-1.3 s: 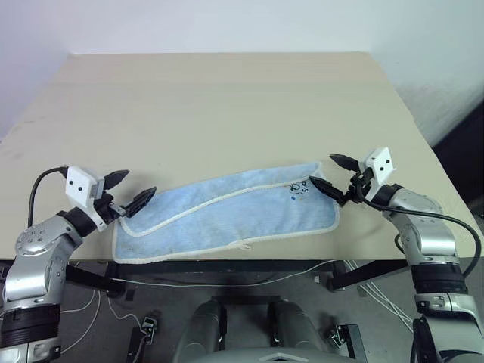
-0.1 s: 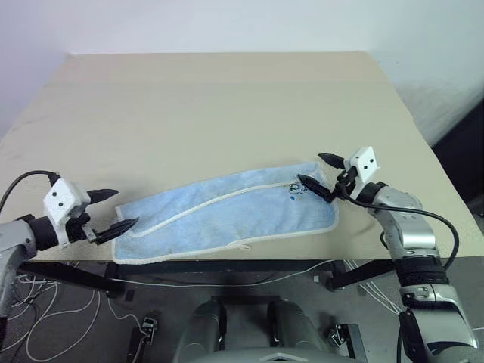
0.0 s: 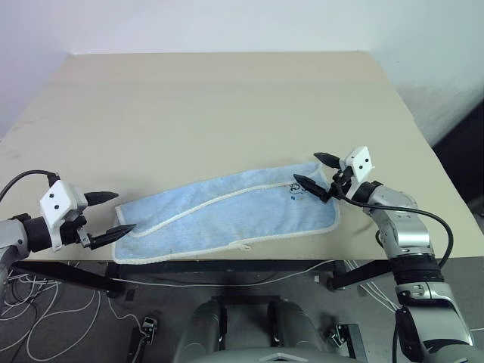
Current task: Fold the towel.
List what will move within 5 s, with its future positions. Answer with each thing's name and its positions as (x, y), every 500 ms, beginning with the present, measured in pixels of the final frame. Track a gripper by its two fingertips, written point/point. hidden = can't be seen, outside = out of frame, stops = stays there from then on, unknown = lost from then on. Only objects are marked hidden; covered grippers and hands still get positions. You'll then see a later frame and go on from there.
light blue towel: (225, 212) (225, 212) (225, 212) (225, 212) (225, 212) (224, 212) (224, 211) (224, 211) (224, 210) (229, 178) (236, 130)
left gripper: (119, 195)/(136, 225) (127, 198)/(137, 228) (135, 200)/(138, 231) (143, 206)/(140, 230) (138, 201)/(137, 217) (134, 197)/(134, 205) (133, 193)/(134, 197) (134, 193)/(136, 196) (134, 189)/(136, 192) (132, 138)/(133, 141) (121, 96)/(122, 99)
right gripper: (313, 154)/(293, 175) (313, 156)/(293, 177) (314, 159)/(292, 178) (314, 161)/(291, 180) (317, 156)/(295, 178) (320, 151)/(299, 175) (319, 148)/(302, 176) (312, 153)/(307, 178) (314, 158)/(315, 169) (331, 131)/(332, 134) (358, 106)/(358, 108)

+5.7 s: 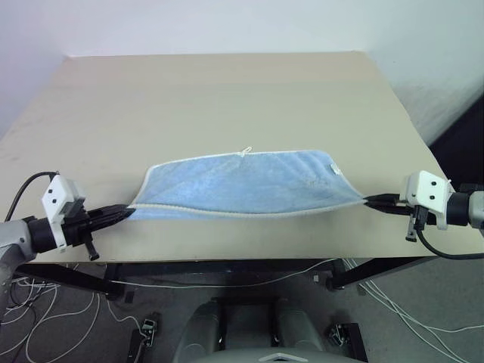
light blue towel: (245, 187) (241, 179) (239, 174) (239, 176) (239, 176) (239, 176) (239, 176) (240, 178) (245, 177) (276, 175) (266, 176)
left gripper: (134, 206)/(135, 209) (138, 178)/(140, 180) (141, 159)/(146, 163) (131, 156)/(153, 171) (108, 151)/(137, 166) (143, 156)/(167, 178) (186, 172)/(203, 200) (186, 177)/(204, 203) stops
right gripper: (364, 199)/(364, 203) (349, 166)/(349, 170) (339, 142)/(337, 150) (345, 126)/(331, 154) (354, 137)/(329, 161) (341, 166)/(320, 167) (325, 194)/(314, 172) (330, 186)/(325, 169) (337, 174)/(335, 169) (357, 160)/(356, 159) (318, 156)/(315, 159)

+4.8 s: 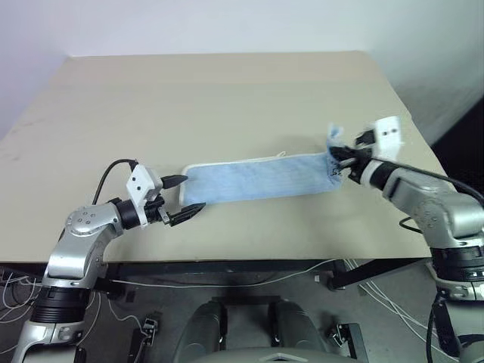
light blue towel: (268, 175) (261, 176) (259, 176) (259, 176) (259, 177) (261, 178) (263, 179) (249, 178) (232, 177) (246, 174) (255, 176)
left gripper: (188, 177)/(206, 203) (189, 180)/(207, 206) (188, 187)/(210, 203) (190, 201)/(212, 200) (192, 209)/(211, 200) (195, 203)/(206, 196) (198, 198)/(201, 191) (183, 175)/(185, 173) (165, 146)/(168, 147) (244, 163)/(245, 165) (280, 182)/(284, 188)
right gripper: (330, 148)/(329, 150) (299, 167)/(293, 174) (302, 156)/(292, 165) (296, 160)/(291, 165) (285, 167)/(284, 170) (286, 157)/(285, 159) (287, 146)/(286, 148) (295, 147)/(294, 149) (305, 147)/(304, 149) (312, 149)/(310, 151) (317, 150)/(315, 152)

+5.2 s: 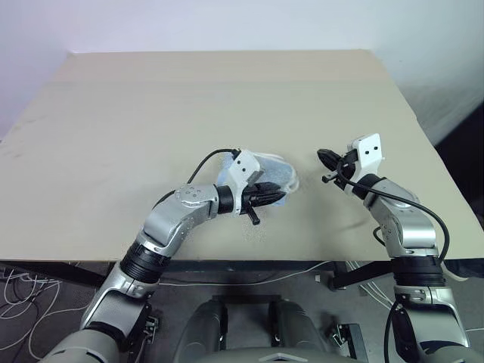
light blue towel: (256, 178) (253, 179) (253, 181) (253, 181) (253, 181) (247, 180) (250, 179) (317, 178) (383, 177) (397, 178) (397, 178)
left gripper: (281, 186)/(286, 194) (240, 147)/(253, 154) (240, 177)/(242, 178) (205, 152)/(206, 154) (185, 174)/(187, 175) (190, 175)/(191, 176) (190, 176)/(191, 178) (207, 177)/(209, 178) (224, 177)/(226, 179) (230, 178)/(231, 180) (231, 175)/(233, 178)
right gripper: (318, 150)/(317, 152) (307, 145)/(306, 147) (265, 175)/(265, 177) (288, 160)/(284, 165) (278, 185)/(275, 180) (258, 184)/(254, 177) (259, 178)/(257, 175) (322, 182)/(321, 179) (386, 185)/(384, 182) (410, 193)/(406, 170) (436, 166)/(439, 148)

